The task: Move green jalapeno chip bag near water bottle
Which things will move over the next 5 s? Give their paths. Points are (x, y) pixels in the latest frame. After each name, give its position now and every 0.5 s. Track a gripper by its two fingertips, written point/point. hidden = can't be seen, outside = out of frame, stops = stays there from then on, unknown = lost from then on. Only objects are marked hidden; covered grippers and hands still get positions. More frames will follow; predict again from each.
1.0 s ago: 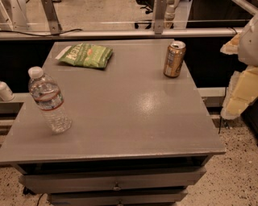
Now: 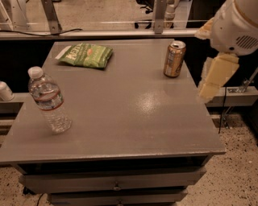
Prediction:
green chip bag: (85, 56) (85, 56) (85, 56) (85, 56) (85, 56) (85, 56) (85, 56) (85, 55) (84, 54) (85, 48) (86, 46)
robot gripper with tan fingers: (202, 99)/(196, 35) (181, 87)/(175, 24) (174, 80)/(171, 18) (157, 69)/(158, 16) (136, 63)/(143, 19) (116, 62)/(127, 26) (102, 65)/(114, 33) (94, 66)/(104, 38) (95, 65)/(101, 45) (97, 54)/(99, 45) (99, 49)/(100, 41)

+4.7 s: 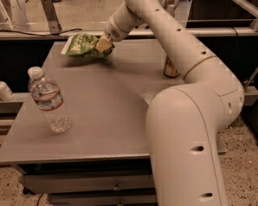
green chip bag: (87, 46) (86, 46) (85, 58) (83, 73) (81, 82) (80, 86) (79, 87) (82, 90) (85, 93) stops
robot gripper with tan fingers: (98, 49)/(100, 42) (99, 49)/(100, 41) (100, 59)/(101, 49) (98, 72)/(98, 62) (96, 79)/(96, 69) (94, 83)/(94, 73) (92, 85)/(92, 74) (93, 94)/(92, 67) (94, 102)/(93, 60) (104, 102)/(103, 52) (130, 96)/(127, 44)

